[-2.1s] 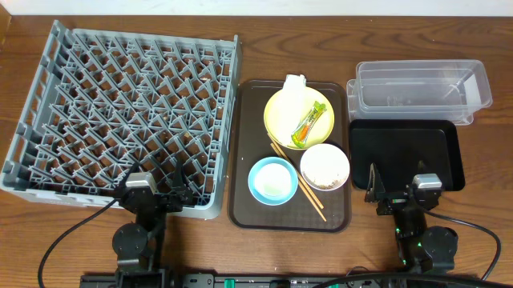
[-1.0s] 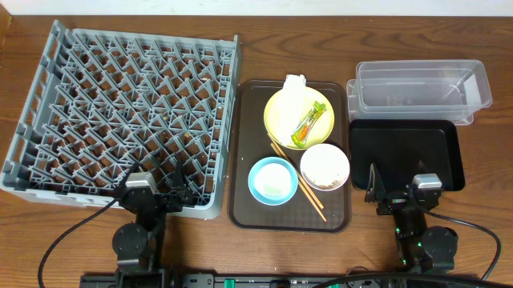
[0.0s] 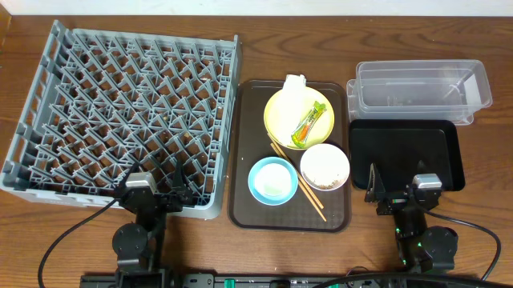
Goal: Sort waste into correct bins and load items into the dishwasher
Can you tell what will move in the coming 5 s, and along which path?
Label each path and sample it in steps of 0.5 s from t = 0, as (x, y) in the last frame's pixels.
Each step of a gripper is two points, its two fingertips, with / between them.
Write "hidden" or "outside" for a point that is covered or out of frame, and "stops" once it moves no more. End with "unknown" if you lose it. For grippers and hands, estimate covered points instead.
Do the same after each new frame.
green and yellow snack wrapper: (309, 124) (309, 124) (309, 124) (309, 124) (309, 124) (309, 124) (309, 124) (310, 124) (317, 123) (347, 113) (377, 103)
robot's right gripper: (373, 165)/(417, 163) (373, 165)/(417, 163) (376, 162)/(420, 160) (378, 152)/(423, 152) (375, 114)/(419, 115) (341, 101)/(381, 95) (309, 96)/(342, 99) (304, 120)/(324, 124) (314, 127)/(317, 128) (359, 88)/(359, 88) (383, 47)/(403, 63)

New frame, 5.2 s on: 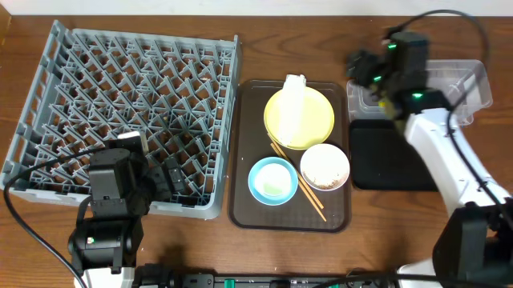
green and yellow snack wrapper: (390, 98) (402, 96) stops
white napkin: (292, 109) (291, 109) (309, 90) (367, 74) (414, 92) stops
robot's right gripper: (341, 60)/(365, 69) (280, 117)/(301, 115) (294, 119)/(294, 119) (388, 68)/(394, 72) (359, 88)/(379, 94) (306, 151)/(327, 147) (301, 161)/(314, 161) (302, 164)/(310, 165) (301, 166)/(308, 166) (303, 168)/(309, 168) (305, 166)/(305, 166)

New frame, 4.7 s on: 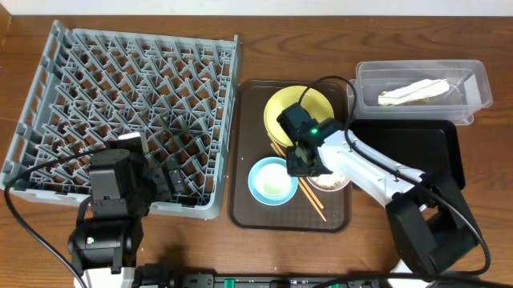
pinkish white bowl: (328, 168) (332, 156) (357, 134) (369, 138) (381, 143) (419, 140) (433, 134) (435, 131) (430, 132) (399, 131) (352, 107)
rice scraps: (328, 171) (332, 159) (357, 140) (371, 154) (385, 168) (402, 167) (406, 166) stops
robot's right gripper: (303, 169)/(305, 169) (302, 153)/(302, 153) (342, 125)/(342, 125) (361, 137)/(361, 137) (385, 133)/(385, 133) (427, 128)/(427, 128) (446, 123)/(446, 123) (448, 121)/(448, 121) (445, 118)/(445, 118) (413, 136)/(413, 136) (345, 105)/(345, 105)

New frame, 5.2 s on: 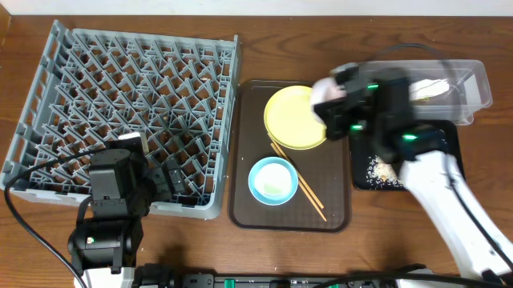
pinkish white bowl: (333, 98) (314, 110) (299, 121) stops
white cup: (273, 181) (273, 181) (273, 181) (278, 180) (276, 163) (266, 138) (253, 116) (240, 129) (243, 128) (246, 149) (267, 175)
robot's left gripper: (136, 170)/(177, 160) (137, 170)/(178, 161) (137, 170)/(178, 161) (137, 170)/(178, 161) (137, 170)/(178, 161) (167, 141)/(204, 140) (219, 113)/(237, 134) (240, 119)/(250, 146) (242, 121)/(250, 146) (242, 121)/(249, 143) (243, 122)/(249, 141)
robot's right gripper: (313, 108)/(313, 108) (283, 131)/(286, 129) (276, 140)/(293, 129) (282, 178)/(292, 173) (286, 176)/(286, 176) (291, 103)/(291, 103) (262, 107)/(262, 106) (245, 127)/(245, 127) (251, 122)/(251, 121) stops

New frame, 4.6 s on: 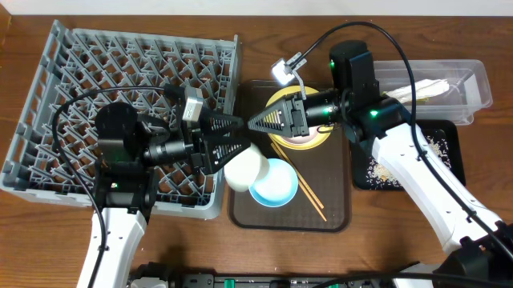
white cup: (245, 167) (273, 177) (273, 178) (273, 178) (273, 178) (273, 178) (272, 178) (269, 179) (267, 181) (270, 179) (282, 128)
robot's left gripper: (242, 122)/(249, 142) (242, 122)/(249, 141) (227, 132)/(243, 137) (207, 142)/(229, 141) (180, 152)/(207, 147) (179, 152)/(206, 147) (179, 153)/(206, 148) (179, 153)/(206, 148) (179, 153)/(206, 148) (179, 153)/(206, 148) (183, 151)/(210, 146)
robot's right gripper: (250, 124)/(252, 121) (250, 124)/(252, 122) (267, 135)/(274, 134) (287, 159)/(295, 151) (283, 166)/(290, 157) (271, 167)/(280, 154) (276, 179)/(284, 166) (276, 181)/(286, 169) (267, 186)/(275, 180) (270, 184)/(270, 184) (278, 156)/(278, 156)

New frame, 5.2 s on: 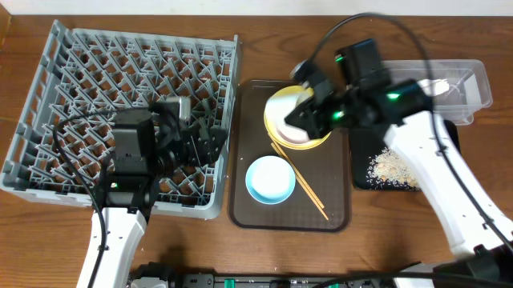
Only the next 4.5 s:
white cup: (287, 108) (259, 102) (247, 114) (244, 117) (240, 121) (225, 129) (182, 143) (159, 157) (155, 159) (155, 159)
robot's left gripper: (201, 132)/(227, 132) (230, 102)/(247, 122) (236, 108)/(248, 127) (239, 110)/(248, 129) (240, 112)/(247, 129) (212, 123)/(231, 127) (144, 144)/(174, 138) (130, 160)/(158, 151) (134, 161)/(172, 148) (219, 142)/(257, 152)
robot's right gripper: (287, 120)/(287, 120) (269, 114)/(269, 114) (261, 126)/(261, 126) (257, 130)/(257, 130) (258, 131)/(257, 129) (279, 118)/(285, 112) (320, 124)/(333, 121) (338, 122)/(352, 119) (337, 123)/(353, 120) (366, 114)/(388, 117)

